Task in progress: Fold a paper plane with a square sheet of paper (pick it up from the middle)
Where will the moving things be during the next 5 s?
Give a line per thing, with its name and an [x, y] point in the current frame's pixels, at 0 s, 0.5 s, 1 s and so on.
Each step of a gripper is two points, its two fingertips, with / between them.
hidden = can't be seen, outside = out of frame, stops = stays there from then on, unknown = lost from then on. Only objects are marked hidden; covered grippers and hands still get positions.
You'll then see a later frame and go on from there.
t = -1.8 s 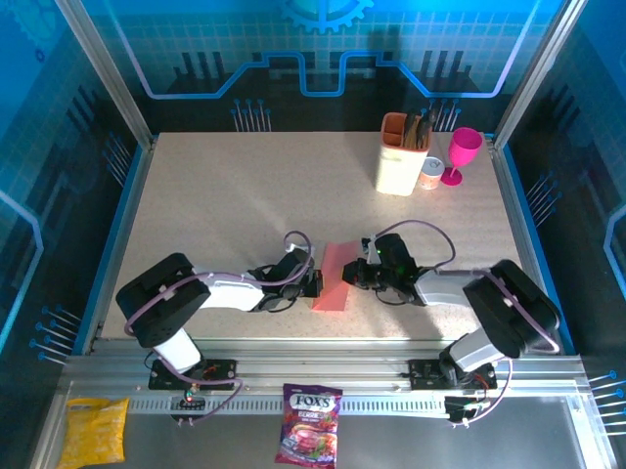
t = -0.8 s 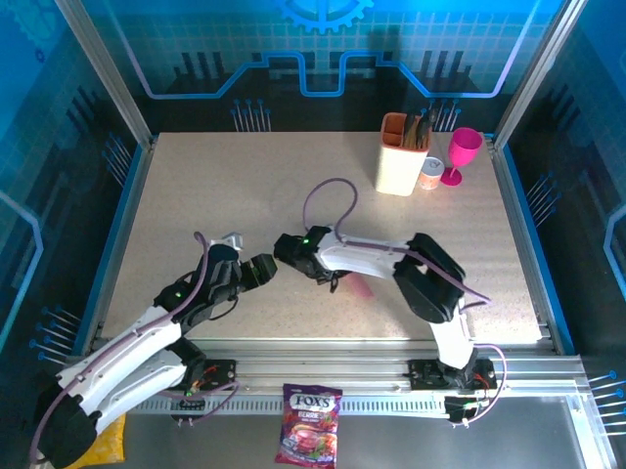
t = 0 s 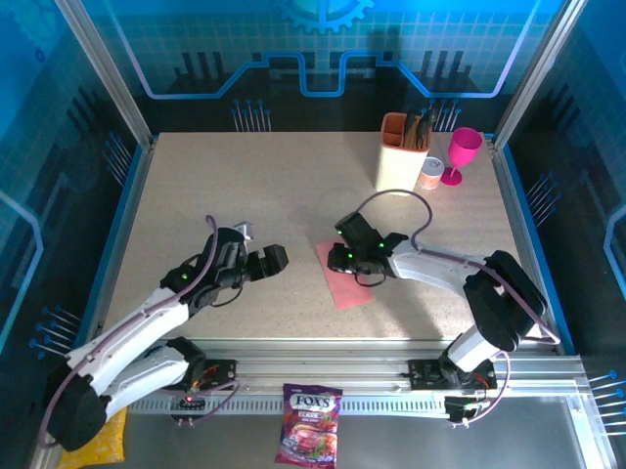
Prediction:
pink sheet of paper: [343, 273] [343, 273] [336, 273] [329, 275] [328, 276] [328, 274] [328, 272] [326, 270] stops
robot's left gripper: [257, 264]/[284, 256] [282, 252]/[310, 247] [314, 243]/[342, 239] [301, 246]/[330, 241] [291, 268]/[320, 260] [292, 279]/[321, 269] [300, 285]/[328, 274] [307, 287]/[330, 278] [304, 290]/[326, 281] [305, 290]/[326, 282] [315, 287]/[335, 280]
robot's right gripper: [332, 262]/[339, 263] [351, 273]/[352, 273] [349, 282]/[349, 282] [340, 270]/[340, 270] [338, 272]/[339, 272] [339, 278]/[340, 278] [338, 275]/[339, 275] stops

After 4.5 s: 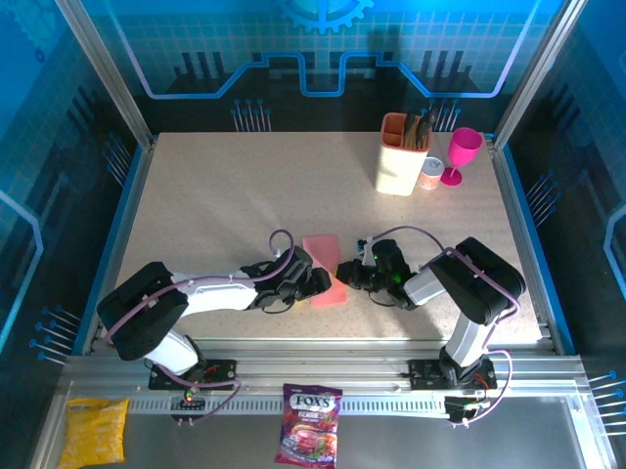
robot's left gripper: [305, 290]/[326, 282] [315, 287]/[335, 280] [316, 284]/[332, 281] [306, 278]/[321, 276] [309, 281]/[321, 278] [303, 282]/[316, 279] [304, 281]/[315, 279] [310, 277]/[318, 276] [315, 277]/[315, 277] [315, 280]/[315, 280] [313, 283]/[314, 283]
robot's right gripper: [335, 273]/[335, 273] [335, 273]/[335, 273] [335, 273]/[335, 273] [335, 273]/[335, 273] [335, 273]/[335, 273] [335, 273]/[335, 273] [335, 273]/[335, 273] [334, 273]/[335, 273] [336, 273]/[336, 273] [323, 282]/[336, 278] [314, 317]/[330, 305]

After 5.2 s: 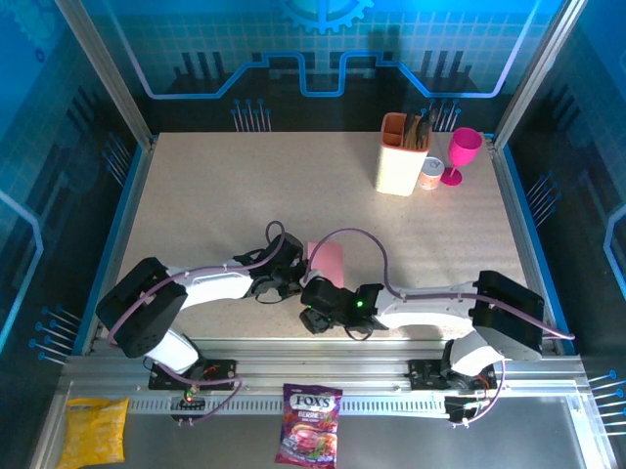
robot's left gripper: [314, 283]/[314, 283] [314, 283]/[314, 283] [298, 260]/[307, 257] [323, 254]/[324, 254] [325, 258]/[325, 258] [324, 259]/[324, 259] [324, 259]/[325, 259] [325, 258]/[325, 258] [325, 259]/[325, 258] [319, 254]/[320, 254] [312, 266]/[312, 266]
robot's right gripper: [309, 315]/[325, 303] [319, 303]/[320, 302] [321, 302]/[322, 302] [319, 304]/[319, 303] [323, 297]/[323, 297] [331, 288]/[331, 288] [334, 284]/[334, 284] stops

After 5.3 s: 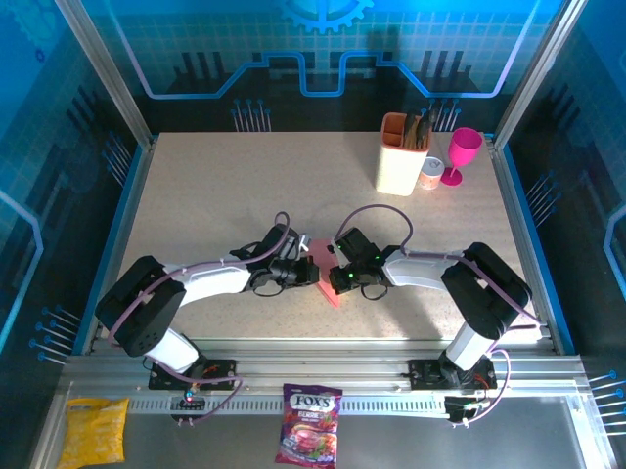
robot's left gripper: [319, 277]/[319, 277] [320, 278]/[320, 278] [318, 277]/[319, 277] [319, 275]/[319, 275] [318, 275]/[319, 275] [318, 275]/[318, 275] [310, 263]/[310, 263] [299, 250]/[299, 250] [320, 268]/[321, 268] [322, 265]/[322, 265] [310, 278]/[310, 277]
robot's right gripper: [334, 282]/[335, 282] [334, 282]/[335, 282] [331, 283]/[336, 281] [327, 283]/[328, 283] [323, 294]/[323, 294] [325, 297]/[325, 297] [325, 296]/[326, 296] [325, 296]/[325, 296] [324, 297]/[324, 297] [351, 310]/[352, 310] [356, 295]/[356, 295]

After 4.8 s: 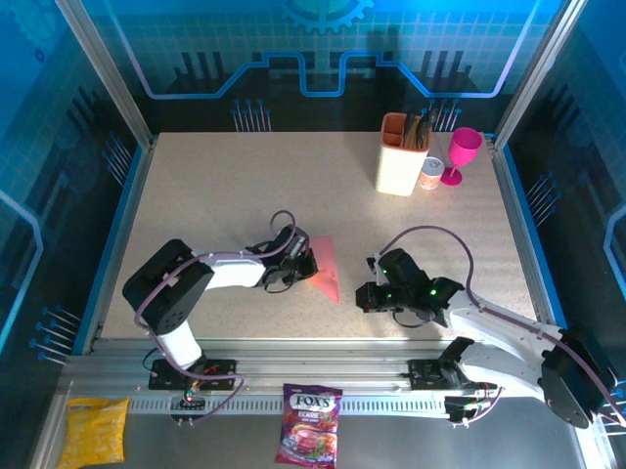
pink sheet of paper: [321, 266] [314, 271] [311, 274] [310, 273] [312, 270] [315, 265] [312, 263] [309, 262] [309, 260] [315, 256] [321, 253]
robot's left gripper: [313, 269]/[313, 269] [304, 272]/[304, 272] [300, 281]/[301, 281] [312, 291]/[312, 291] [317, 288]/[317, 288] [312, 284]/[312, 284] stops
robot's right gripper: [357, 298]/[357, 298] [350, 294]/[351, 294] [334, 297]/[335, 297] [326, 291]/[327, 291] [326, 287]/[327, 287] [330, 289]/[330, 289] [359, 298]/[360, 298] [336, 272]/[337, 272] [324, 275]/[324, 275] [333, 273]/[333, 273] [352, 267]/[353, 268]

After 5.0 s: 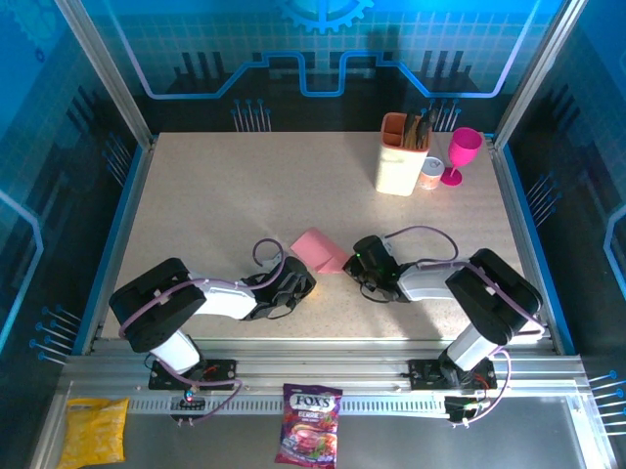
pink sheet of paper: [321, 253] [321, 253] [321, 252] [323, 251] [325, 250] [326, 250] [326, 250] [326, 250] [325, 252] [322, 263] [316, 272]
robot's left gripper: [309, 281]/[309, 281] [297, 283]/[297, 283] [308, 275]/[309, 275] [330, 264]/[330, 264] [324, 264]/[324, 264] [321, 263]/[322, 263] [321, 263]/[322, 263] [322, 263]/[322, 263] [323, 264]/[323, 264] [318, 284]/[318, 284] [308, 293]/[308, 293]
robot's right gripper: [353, 267]/[353, 268] [351, 267]/[352, 267] [349, 267]/[350, 267] [349, 266]/[350, 267] [350, 266]/[350, 266] [360, 271]/[360, 271] [372, 272]/[372, 272] [359, 270]/[360, 270] [372, 277]/[372, 277] [361, 277]/[362, 277] [332, 286]/[333, 286]

